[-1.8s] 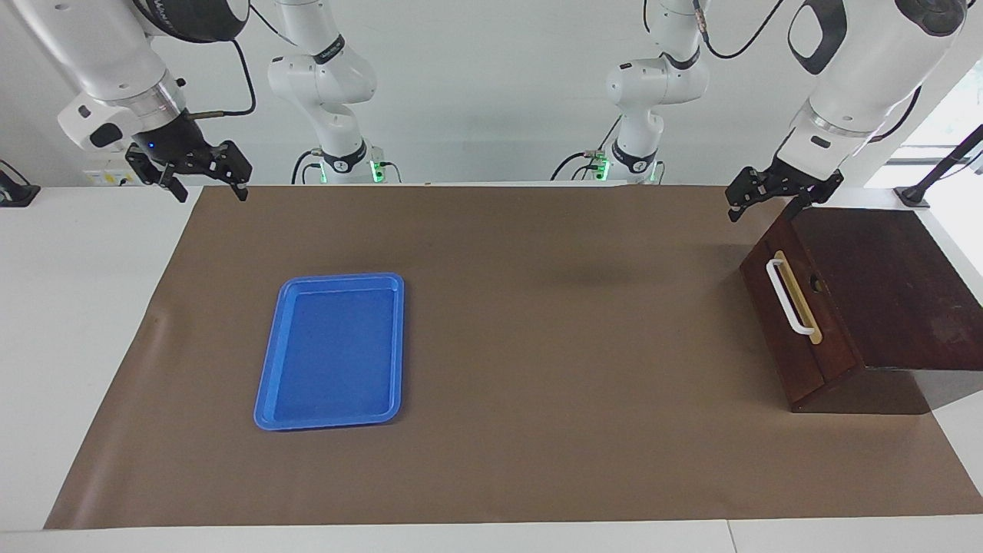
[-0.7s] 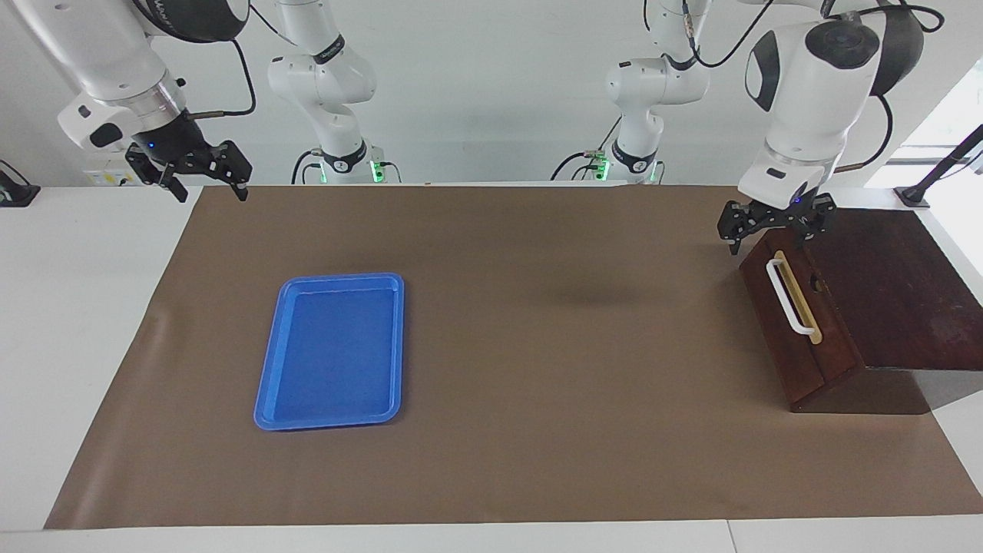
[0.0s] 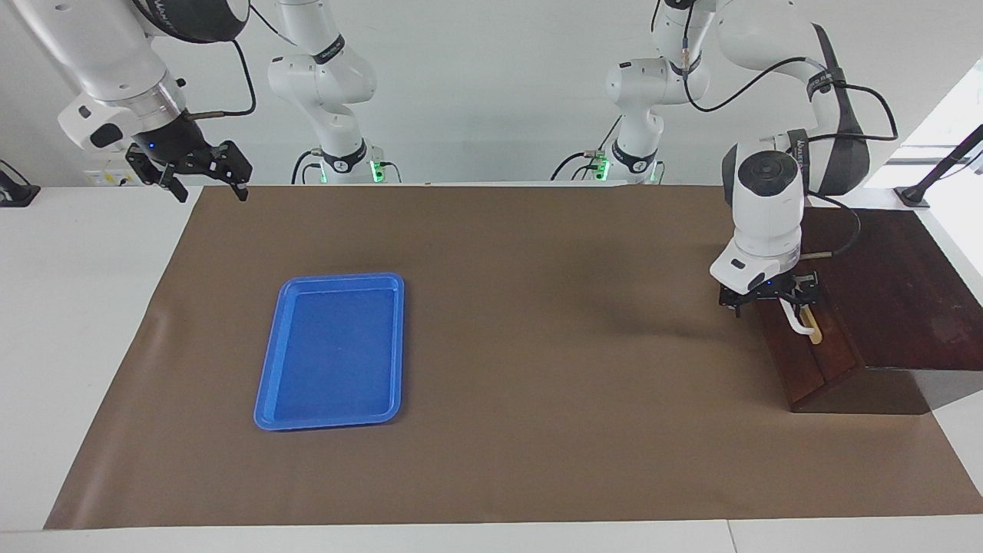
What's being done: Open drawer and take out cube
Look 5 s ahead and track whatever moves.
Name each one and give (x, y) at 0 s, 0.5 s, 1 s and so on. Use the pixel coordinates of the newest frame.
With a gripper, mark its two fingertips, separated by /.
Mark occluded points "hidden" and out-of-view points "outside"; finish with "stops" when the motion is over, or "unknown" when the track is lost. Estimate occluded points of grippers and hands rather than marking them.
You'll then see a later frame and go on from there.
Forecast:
yellow cube: hidden hidden (822, 289) (767, 290) (755, 292) stops
wooden drawer with white handle: (845, 301) (845, 301) (836, 301) (787, 302) (776, 304) stops
robot's left gripper: (743, 314)/(797, 313) (748, 316)/(800, 315) (737, 323)/(787, 317) (677, 331)/(724, 322) (668, 334)/(713, 324) (690, 323)/(737, 307) (788, 316)/(822, 291) (771, 329)/(792, 299) (768, 317)/(778, 302) (780, 301)/(780, 301) (765, 309)/(780, 290)
robot's right gripper: (186, 198)/(242, 197) (186, 198)/(242, 197) (186, 198)/(242, 197) (186, 198)/(242, 197) (186, 201)/(243, 193) (193, 208)/(249, 188) (224, 212)/(273, 183) (278, 217)/(312, 180) (330, 212)/(346, 170) (385, 202)/(387, 161) (436, 209)/(431, 172)

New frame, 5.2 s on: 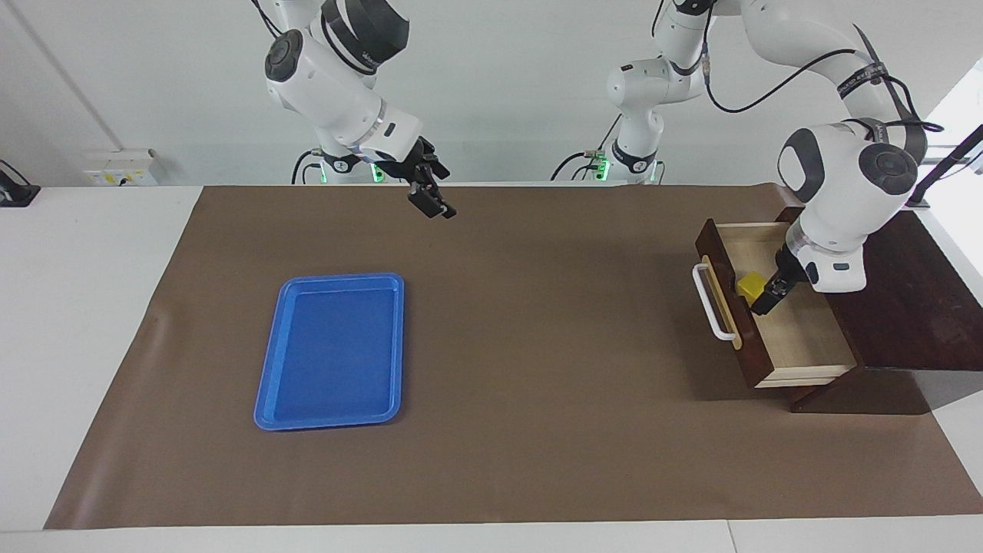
yellow cube: (753, 289) (753, 287) (753, 286) (771, 261) (729, 258) (674, 250) (595, 226) stops
robot's left gripper: (760, 311)/(781, 284) (750, 308)/(772, 282) (751, 301)/(766, 284) (778, 270)/(791, 250) (761, 268)/(762, 244) (690, 261)/(680, 236) (605, 236)/(600, 211) stops
robot's right gripper: (451, 214)/(446, 178) (497, 225)/(488, 190) (498, 224)/(489, 189) (496, 225)/(487, 190) (491, 228)/(483, 192) (491, 230)/(483, 194) (504, 237)/(496, 201) (530, 231)/(522, 197) (549, 231)/(544, 197) (560, 229)/(555, 196) (566, 231)/(561, 198)

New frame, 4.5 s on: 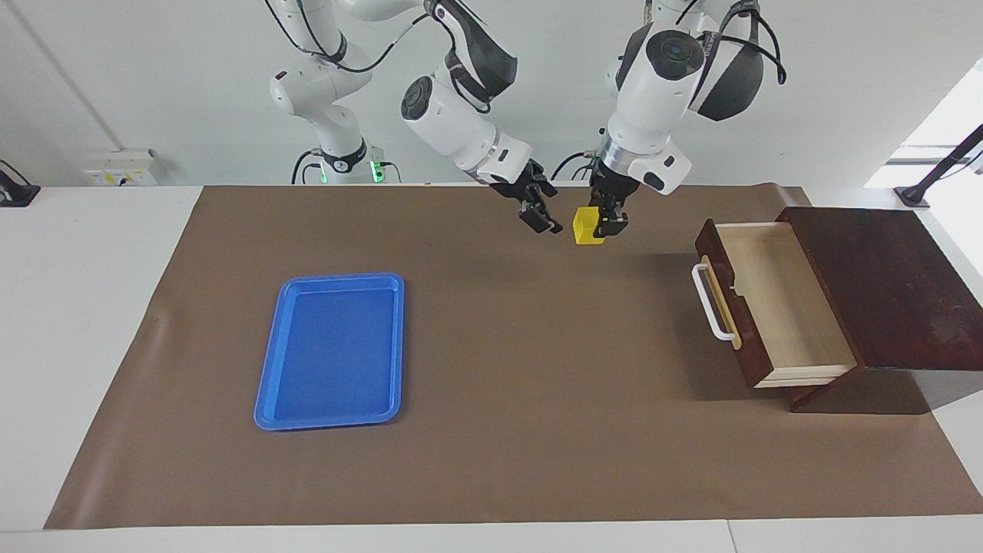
yellow cube: (590, 226) (589, 226) (589, 226) (588, 226) (588, 226) (590, 224) (593, 222) (596, 220) (597, 220) (578, 229) (512, 262)
wooden drawer with white handle: (776, 304) (776, 304) (776, 304) (776, 304) (776, 304) (776, 304) (776, 304) (776, 304) (776, 304) (776, 304) (797, 302)
robot's left gripper: (599, 236)/(593, 213) (599, 237)/(593, 214) (598, 236)/(592, 213) (597, 235)/(592, 213) (597, 235)/(592, 213) (598, 235)/(593, 212) (600, 233)/(595, 211) (609, 239)/(598, 201) (681, 263)/(667, 224) (706, 325)/(693, 288) (749, 326)/(733, 288)
robot's right gripper: (560, 229)/(555, 196) (566, 231)/(561, 198) (574, 236)/(568, 203) (584, 245)/(576, 212) (585, 246)/(577, 217) (586, 243)/(581, 223) (589, 242)/(583, 222) (593, 239)/(587, 219) (593, 239)/(587, 219) (582, 244)/(576, 224) (512, 282)/(508, 259)

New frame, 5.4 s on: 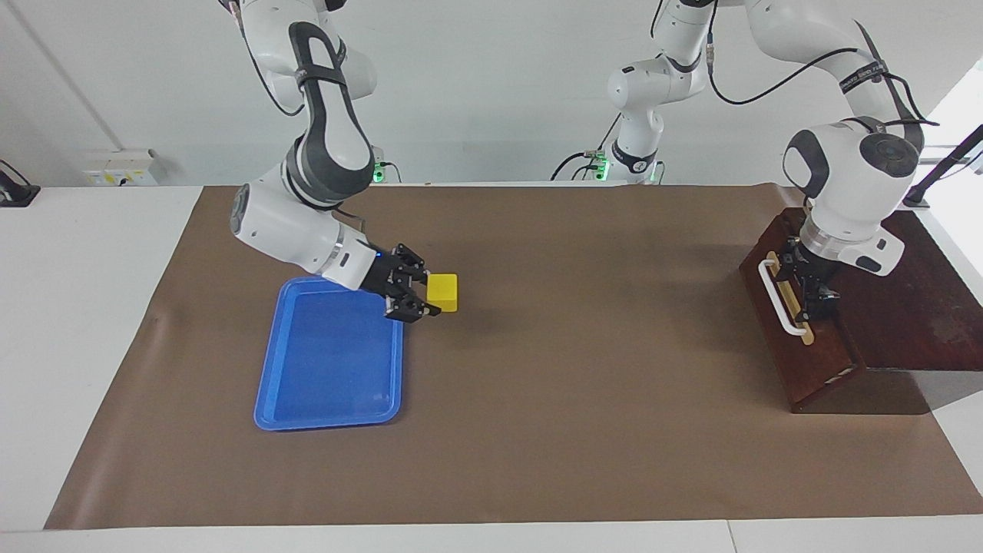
yellow cube: (442, 293) (380, 313) (353, 339) (350, 345) stops
robot's left gripper: (802, 319)/(782, 282) (813, 313)/(796, 275) (765, 264)/(779, 229) (730, 236)/(771, 217) (728, 231)/(773, 219) (727, 229)/(774, 219) (726, 227)/(774, 218) (729, 225)/(778, 218) (736, 221)/(785, 215) stops
robot's right gripper: (440, 312)/(440, 288) (373, 334)/(377, 310) (348, 358)/(353, 336) (346, 363)/(351, 342) (347, 362)/(351, 341) (344, 366)/(350, 332) (340, 362)/(349, 324) (312, 319)/(329, 275) (257, 277)/(292, 236) (218, 220)/(270, 191) (186, 170)/(246, 163)

